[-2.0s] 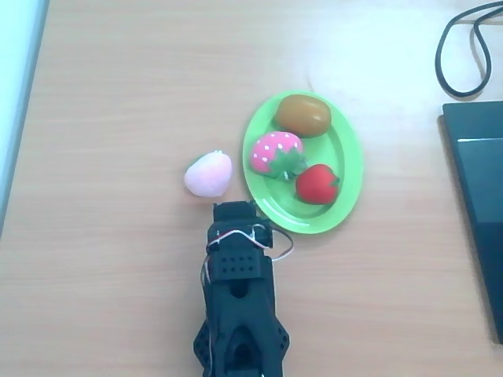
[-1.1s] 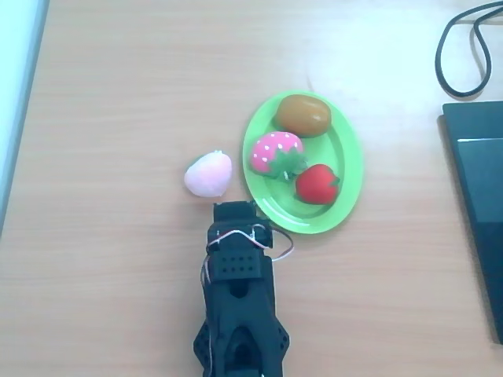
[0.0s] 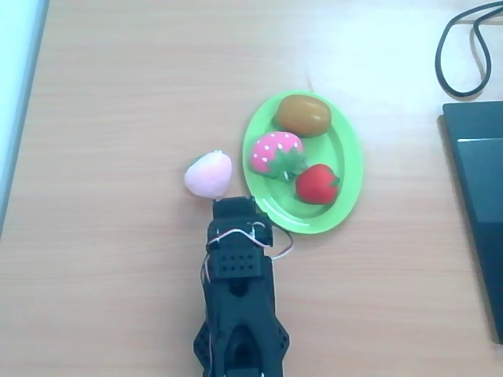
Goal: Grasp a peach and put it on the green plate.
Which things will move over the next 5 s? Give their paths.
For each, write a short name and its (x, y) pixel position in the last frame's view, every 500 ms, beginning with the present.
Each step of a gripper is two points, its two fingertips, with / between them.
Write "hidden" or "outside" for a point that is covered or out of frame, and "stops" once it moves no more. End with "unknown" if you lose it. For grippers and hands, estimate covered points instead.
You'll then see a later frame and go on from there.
pale pink peach: (208, 174) (208, 174) (208, 174) (208, 174) (208, 174) (208, 174) (208, 174) (208, 174) (208, 174) (208, 174) (207, 162)
black robot gripper: (233, 215)/(234, 223) (229, 194)/(231, 213) (225, 173)/(228, 202) (221, 161)/(226, 197) (218, 154)/(223, 196) (217, 146)/(222, 192) (215, 147)/(220, 195) (209, 147)/(216, 195) (210, 144)/(217, 192) (211, 155)/(217, 190) (211, 141)/(216, 178)

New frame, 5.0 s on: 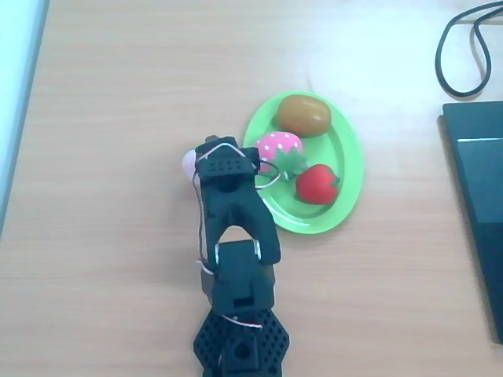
pale pink peach: (207, 162) (213, 156) (232, 138) (264, 117) (307, 115) (332, 132) (339, 142) (332, 138) (328, 142) (327, 145) (326, 146)
black robot gripper: (211, 141)/(216, 178) (219, 134)/(222, 173) (239, 116)/(239, 156) (273, 95)/(267, 135) (317, 96)/(306, 132) (343, 117)/(326, 149) (349, 129)/(331, 159) (341, 124)/(325, 155) (338, 127)/(322, 159) (337, 128)/(319, 165) (336, 128)/(316, 170)

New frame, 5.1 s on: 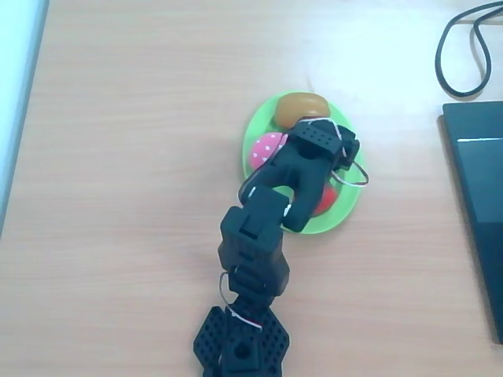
black robot gripper: (336, 128)/(316, 171) (321, 116)/(305, 162) (307, 104)/(293, 152) (290, 100)/(281, 148) (265, 123)/(261, 168) (240, 146)/(241, 188) (232, 168)/(234, 208) (232, 172)/(234, 212) (232, 180)/(234, 214) (231, 198)/(233, 220) (231, 215)/(232, 226)

